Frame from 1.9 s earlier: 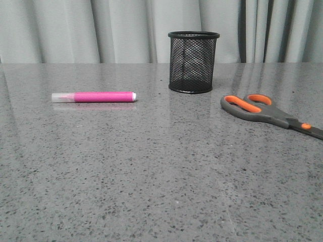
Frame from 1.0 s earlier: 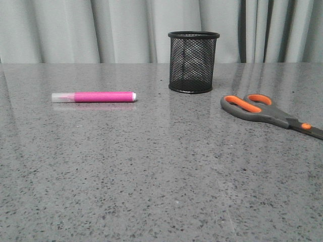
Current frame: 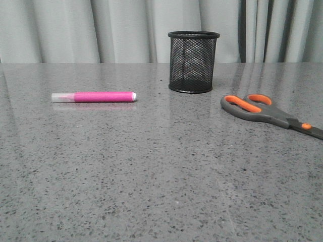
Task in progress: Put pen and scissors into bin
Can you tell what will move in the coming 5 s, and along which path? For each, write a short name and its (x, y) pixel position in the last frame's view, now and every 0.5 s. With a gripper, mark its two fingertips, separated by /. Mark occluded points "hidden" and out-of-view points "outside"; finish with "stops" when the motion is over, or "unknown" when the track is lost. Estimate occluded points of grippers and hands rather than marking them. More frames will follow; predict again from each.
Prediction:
pink pen: (94, 97) (94, 97) (94, 97) (94, 97) (94, 97) (94, 97) (93, 98) (92, 99) hidden (199, 9) (199, 41)
robot's left gripper: outside outside outside outside (40, 30)/(49, 33) (103, 84)/(101, 93) (106, 97)/(104, 106) (114, 81)/(114, 82) outside outside (217, 14)/(225, 12)

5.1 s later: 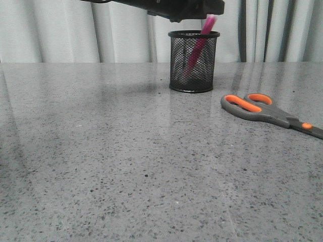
gray and orange scissors: (273, 115) (273, 115) (273, 115) (273, 115) (273, 115) (273, 115) (272, 115) (270, 114) (266, 99) (254, 47) (221, 1)
robot's left gripper: (216, 15)/(229, 11) outside outside outside outside stops
robot's right gripper: outside outside outside (310, 48)/outside (297, 91)/(316, 79) (285, 120)/(303, 105) (279, 124)/(297, 110) (274, 125)/(290, 112) (278, 124)/(286, 119) (252, 7)/(264, 5) outside

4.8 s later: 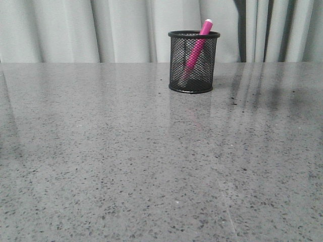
pink pen: (195, 53) (195, 53) (195, 53) (195, 53) (190, 50) stops
gray and orange scissors: (239, 1) (194, 1) (187, 7) (190, 23) (183, 32) (182, 34) stops
robot's right gripper: outside outside outside (185, 21)/(195, 20) (182, 15)/(200, 14) outside outside stops

